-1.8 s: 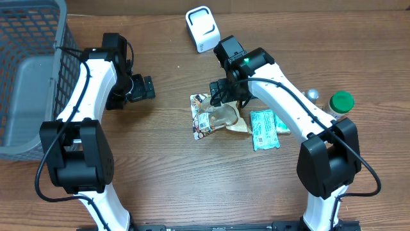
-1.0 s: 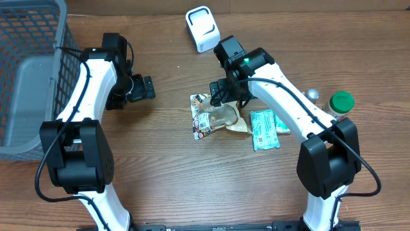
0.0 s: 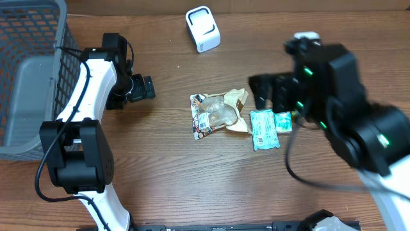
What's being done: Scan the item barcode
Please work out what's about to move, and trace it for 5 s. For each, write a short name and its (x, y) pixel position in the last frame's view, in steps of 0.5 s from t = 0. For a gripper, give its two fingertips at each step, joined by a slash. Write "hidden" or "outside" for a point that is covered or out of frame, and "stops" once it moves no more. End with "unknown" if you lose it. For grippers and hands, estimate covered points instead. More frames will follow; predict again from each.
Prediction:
robot's right gripper: (255, 81)/(295, 78) (288, 126)/(323, 125) (298, 149)/(331, 146) (302, 156)/(335, 151) (298, 149)/(330, 145) (314, 131)/(355, 119) (298, 128)/(338, 119) (285, 132)/(319, 127) stops

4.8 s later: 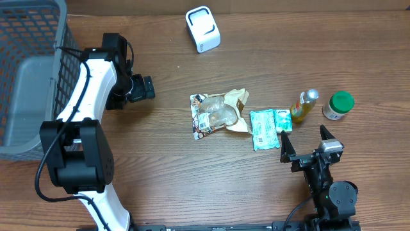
robot's left gripper: (123, 106)/(151, 97) (123, 106)/(151, 97) (117, 95)/(147, 85) (101, 92)/(135, 82) (111, 109)/(142, 100) (118, 121)/(147, 112) (121, 138)/(149, 130) (119, 153)/(146, 144) (119, 156)/(146, 149) (118, 162)/(146, 155) (111, 147)/(142, 142)

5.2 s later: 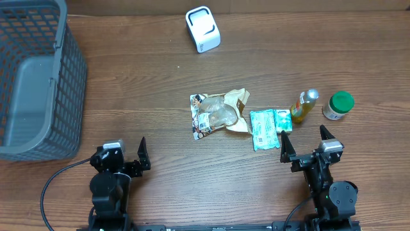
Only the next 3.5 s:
robot's left gripper: (109, 144)/(141, 140) (106, 137)/(139, 135) stops

